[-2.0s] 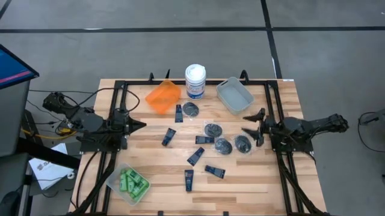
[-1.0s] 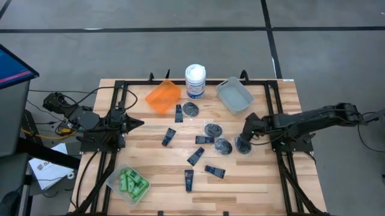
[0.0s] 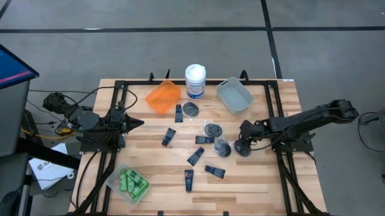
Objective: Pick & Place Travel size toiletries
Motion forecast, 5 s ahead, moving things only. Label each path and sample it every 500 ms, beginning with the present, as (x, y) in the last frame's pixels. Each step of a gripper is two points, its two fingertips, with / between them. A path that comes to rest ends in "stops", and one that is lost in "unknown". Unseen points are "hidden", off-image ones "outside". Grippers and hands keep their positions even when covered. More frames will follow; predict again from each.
round dark wrapped soap: (242, 147) (243, 145) (236, 139) (216, 127) (208, 119) (206, 115) (206, 113) (206, 113) (204, 110) (187, 100) (170, 94)
robot's left gripper: (145, 122)/(145, 122) (145, 122)/(145, 122) (148, 117)/(149, 121) (170, 116)/(174, 127) (191, 108)/(194, 118) (196, 108)/(200, 118) (199, 106)/(202, 115) (203, 109)/(205, 115) (204, 110)/(204, 111) (187, 99)/(188, 99) (168, 90)/(169, 91)
robot's right gripper: (239, 141)/(245, 134) (241, 139)/(242, 137) (235, 130)/(235, 129) (219, 115)/(219, 115) (211, 110)/(211, 110) (211, 106)/(211, 106) (211, 105)/(211, 105) (211, 105)/(211, 105) (210, 106)/(211, 106) (211, 113)/(215, 105) (212, 115)/(216, 106)

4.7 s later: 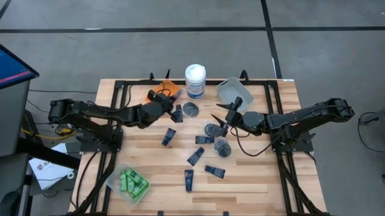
round dark wrapped soap: (176, 95) (165, 92) (163, 93) (164, 94) stops
round dark wrapped soap: (223, 148) (223, 148) (223, 148) (223, 148) (223, 148) (223, 148) (221, 149) (221, 148) (222, 148) (220, 137) (214, 116)
robot's left gripper: (176, 95)/(176, 96) (167, 90)/(168, 90) (164, 90)/(164, 90) (161, 87)/(167, 93) (167, 91)/(174, 98) (176, 104)/(181, 114) (177, 106)/(181, 115) (177, 106)/(181, 115) (177, 106)/(182, 115) (179, 106)/(184, 114) (182, 108)/(185, 114)
robot's right gripper: (211, 114)/(216, 105) (213, 115)/(217, 108) (213, 115)/(217, 108) (214, 118)/(219, 109) (220, 122)/(225, 114) (225, 141)/(230, 134) (222, 146)/(227, 138) (224, 145)/(225, 143) (225, 143)/(225, 143) (224, 132)/(224, 132) (220, 112)/(220, 112)

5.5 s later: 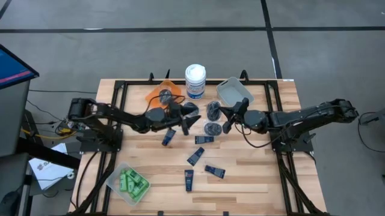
round dark wrapped soap: (214, 111) (214, 112) (213, 111) (207, 107) (180, 92) (164, 89) (161, 93) (162, 97) (161, 102) stops
robot's left gripper: (197, 109)/(201, 116) (207, 107)/(211, 114) (209, 108)/(210, 111) (208, 108)/(208, 108) (173, 90)/(173, 90) (162, 88)/(162, 88) (163, 95)/(163, 95) (163, 96)/(164, 97) (159, 95)/(166, 101) (157, 91)/(164, 97) (159, 93)/(166, 100)
robot's right gripper: (220, 108)/(220, 108) (220, 108)/(220, 108) (220, 108)/(220, 108) (219, 112)/(221, 108) (222, 118)/(226, 109) (219, 120)/(223, 113) (220, 121)/(223, 114) (222, 123)/(226, 115) (221, 122)/(227, 114) (217, 124)/(223, 118) (217, 125)/(223, 120)

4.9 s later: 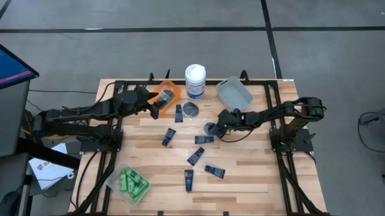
round dark wrapped soap: (212, 128) (214, 127) (211, 124) (209, 118) (208, 116) (208, 116) (208, 116) (207, 116) (200, 110) (189, 104) (179, 97)
robot's left gripper: (159, 93)/(166, 100) (159, 93)/(166, 100) (160, 94)/(167, 100) (171, 103)/(174, 107) (188, 109)/(191, 114) (201, 111)/(204, 116) (201, 112)/(204, 116) (203, 115)/(203, 115) (196, 108)/(196, 108) (165, 88)/(165, 89) (162, 85)/(163, 85)
robot's right gripper: (217, 125)/(223, 120) (220, 124)/(220, 123) (218, 120)/(218, 120) (216, 112)/(216, 112) (214, 112)/(214, 112) (213, 111)/(213, 111) (212, 112)/(212, 112) (212, 112)/(212, 112) (210, 120)/(215, 111) (212, 123)/(216, 113) (211, 124)/(215, 116)

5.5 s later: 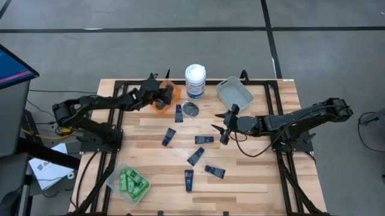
robot's left gripper: (166, 89)/(167, 89) (165, 89)/(169, 90) (163, 88)/(171, 91) (164, 90)/(172, 94) (160, 86)/(168, 91) (162, 84)/(170, 87) (163, 88)/(167, 94) (165, 93)/(169, 100) stops
robot's right gripper: (211, 125)/(215, 116) (211, 125)/(215, 116) (212, 125)/(215, 116) (212, 125)/(215, 116) (212, 125)/(215, 116) (211, 117)/(217, 112) (197, 116)/(203, 109) (194, 110)/(201, 103) (192, 114)/(199, 107) (195, 113)/(197, 111) (198, 111)/(198, 111)

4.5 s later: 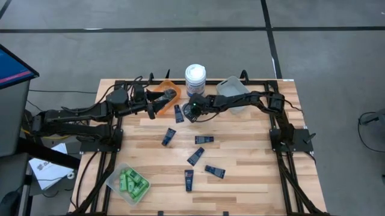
round dark wrapped soap: (190, 110) (193, 111) (193, 111) (189, 116) (187, 118) (186, 117) (186, 116) (177, 100) (161, 92) (159, 97) (158, 100)
robot's left gripper: (165, 93)/(169, 100) (165, 93)/(169, 100) (165, 99)/(169, 104) (166, 104)/(169, 109) (175, 112)/(177, 118) (179, 114)/(180, 117) (180, 115)/(180, 116) (176, 103)/(176, 103) (155, 93)/(155, 93) (151, 97)/(151, 97) (153, 101)/(154, 102)
robot's right gripper: (195, 113)/(197, 111) (198, 111)/(198, 111) (199, 107)/(199, 107) (197, 113)/(197, 113) (193, 115)/(193, 115) (193, 115)/(193, 115) (194, 118)/(195, 115) (215, 124)/(219, 114) (230, 122)/(235, 113) stops

